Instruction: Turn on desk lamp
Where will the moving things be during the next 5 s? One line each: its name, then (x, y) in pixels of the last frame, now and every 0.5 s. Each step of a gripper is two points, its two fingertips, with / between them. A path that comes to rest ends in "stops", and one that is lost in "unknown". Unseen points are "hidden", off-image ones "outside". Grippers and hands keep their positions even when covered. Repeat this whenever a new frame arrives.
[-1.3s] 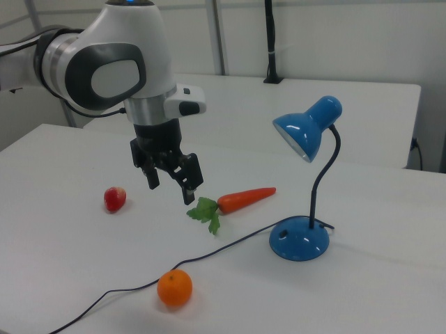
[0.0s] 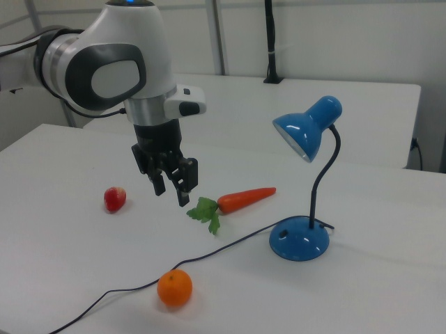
gripper: (188, 203)/(166, 193) (186, 200)/(183, 199) (224, 206)/(224, 205) (259, 210)/(258, 209) (268, 216)/(268, 215) (278, 221)/(278, 220) (283, 222)/(282, 221) (284, 222)/(283, 221) (284, 221)/(283, 221) (284, 222)/(284, 222) (289, 226)/(289, 225)

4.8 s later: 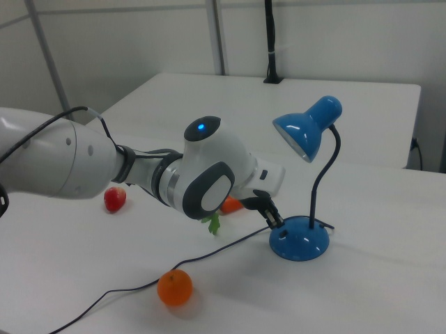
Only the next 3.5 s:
gripper: (286, 225)/(286, 225) (291, 230)/(291, 230) (292, 231)/(291, 231) (294, 231)/(293, 231) (297, 231)/(297, 231) (288, 216)/(288, 216) (234, 205)/(228, 198) (197, 207)/(170, 193)

